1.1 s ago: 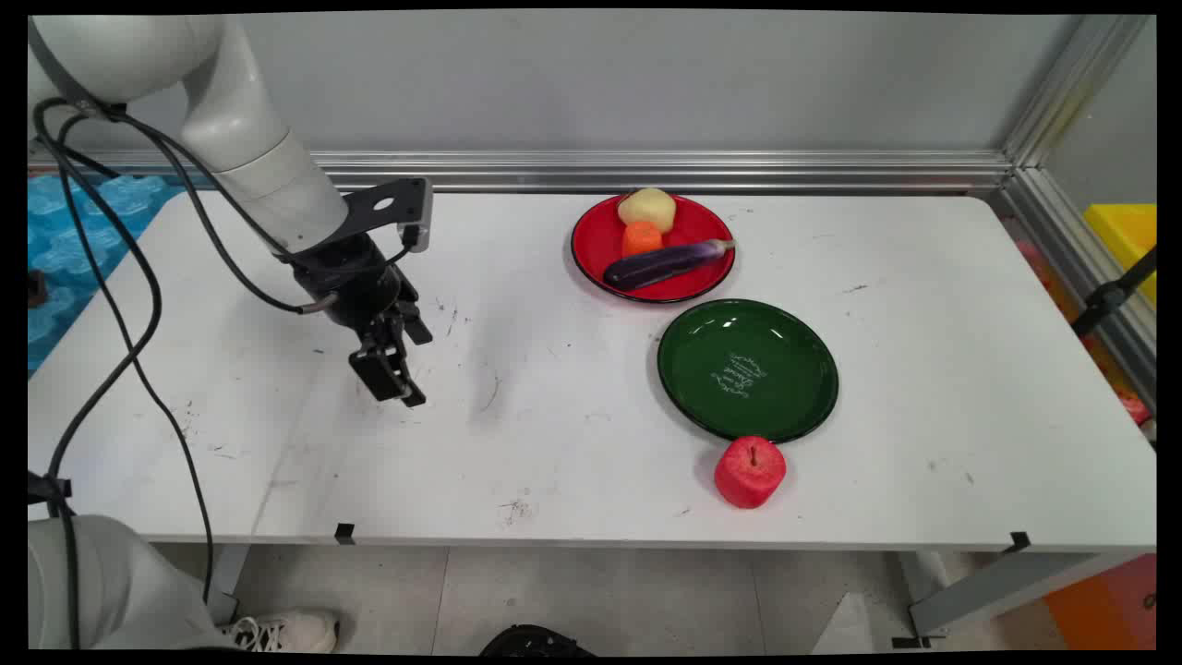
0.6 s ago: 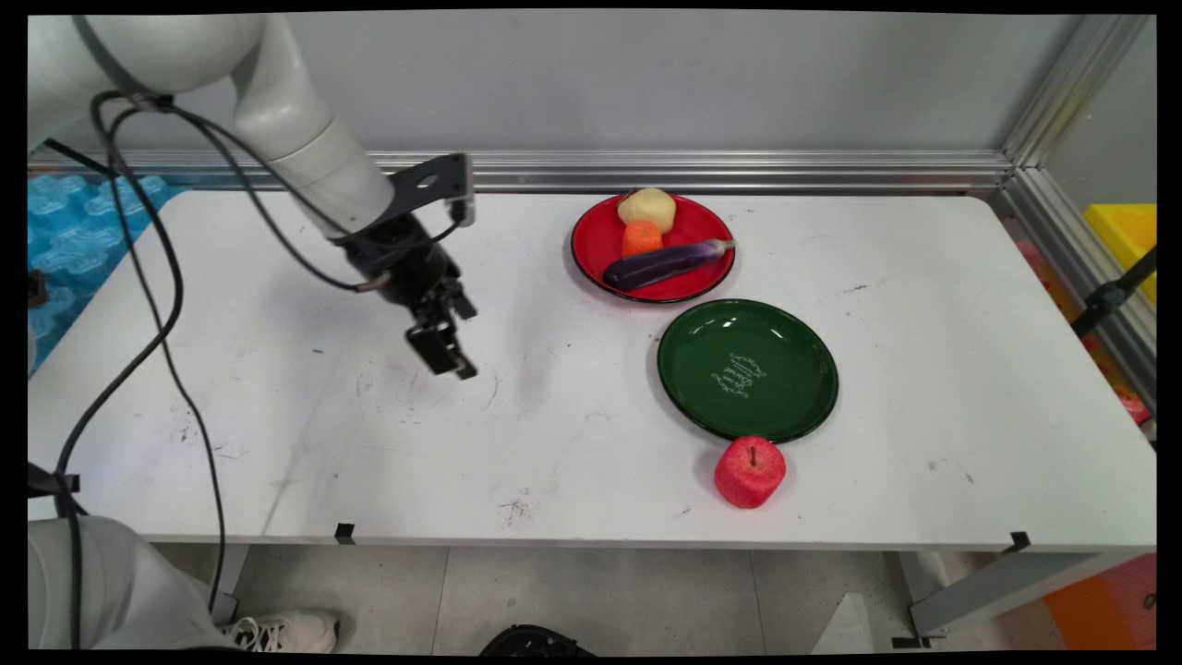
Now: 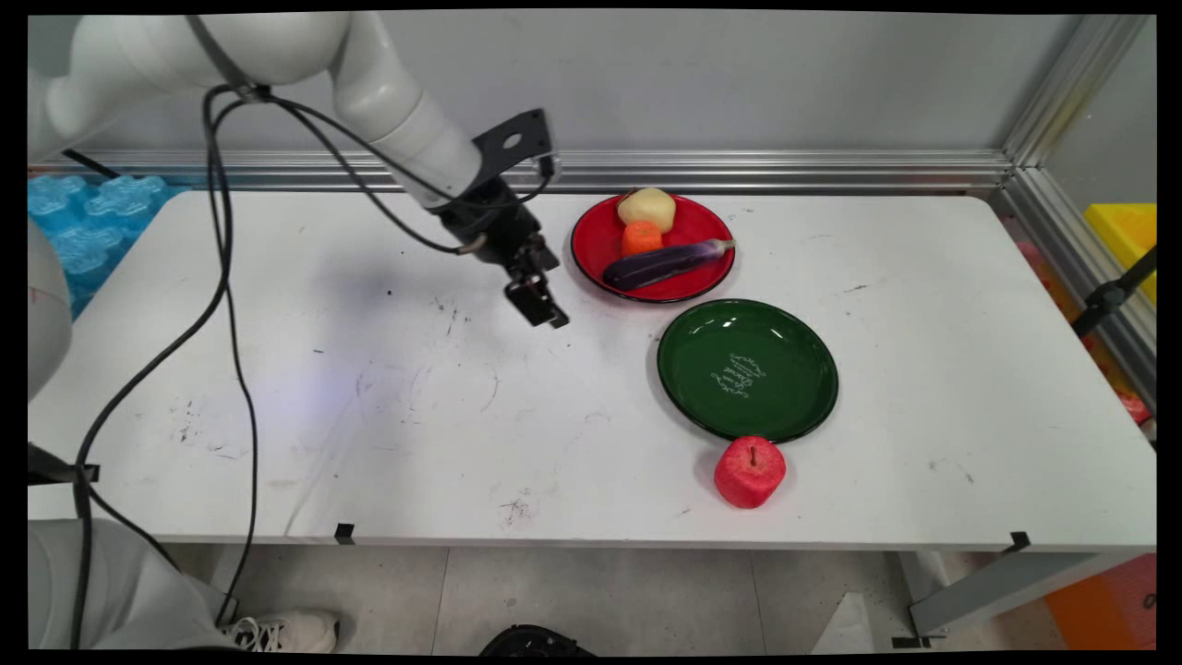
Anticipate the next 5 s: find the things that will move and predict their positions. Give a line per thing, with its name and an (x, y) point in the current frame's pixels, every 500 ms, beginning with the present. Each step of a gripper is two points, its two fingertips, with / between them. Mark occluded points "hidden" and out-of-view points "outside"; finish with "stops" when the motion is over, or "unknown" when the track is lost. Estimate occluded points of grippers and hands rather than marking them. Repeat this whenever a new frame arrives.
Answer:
purple eggplant: (663, 264) (663, 264) (663, 264) (663, 264) (664, 264) (669, 265) (678, 263) (692, 254) (665, 275) (605, 304) (571, 325)
black robot gripper: (561, 323)/(567, 283) (591, 304)/(597, 265) (615, 290)/(620, 254) (628, 286)/(630, 252) (640, 287)/(639, 254) (644, 288)/(644, 259) (646, 286)/(648, 262) (657, 276)/(659, 252) (624, 294)/(628, 268) (562, 319)/(568, 293) (525, 338)/(533, 312)

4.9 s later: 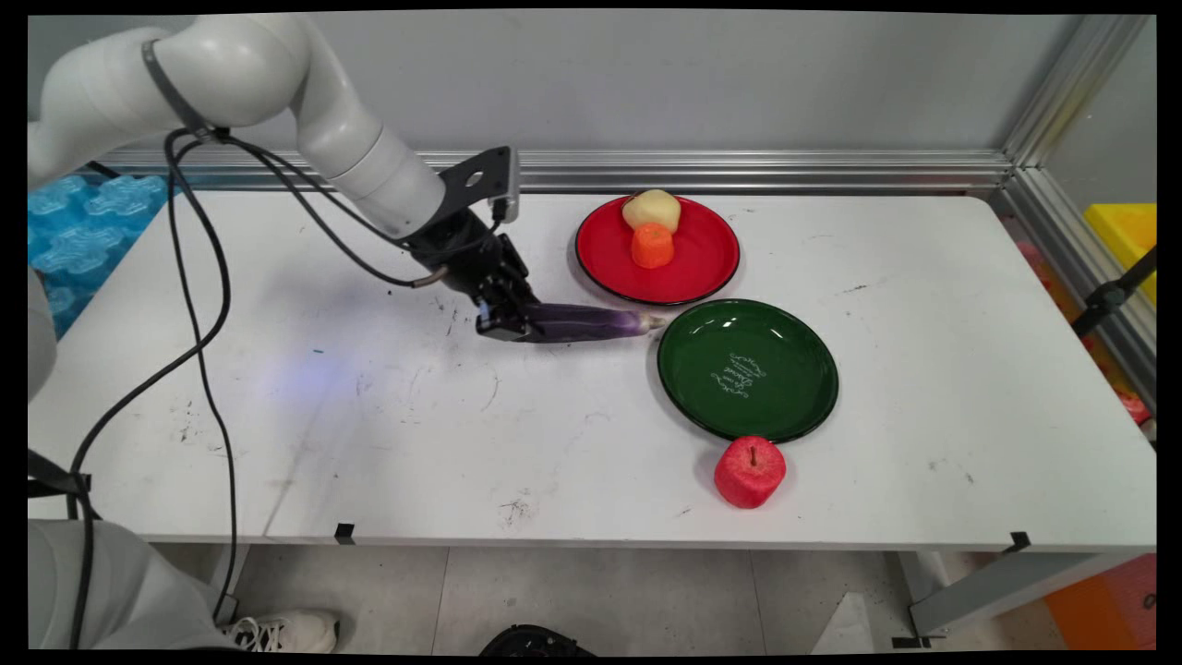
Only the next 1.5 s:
purple eggplant: (574, 323) (553, 335) (543, 344) (539, 348)
black robot gripper: (528, 336)/(536, 310) (505, 348)/(515, 322) (495, 357)/(504, 331) (489, 361)/(500, 335)

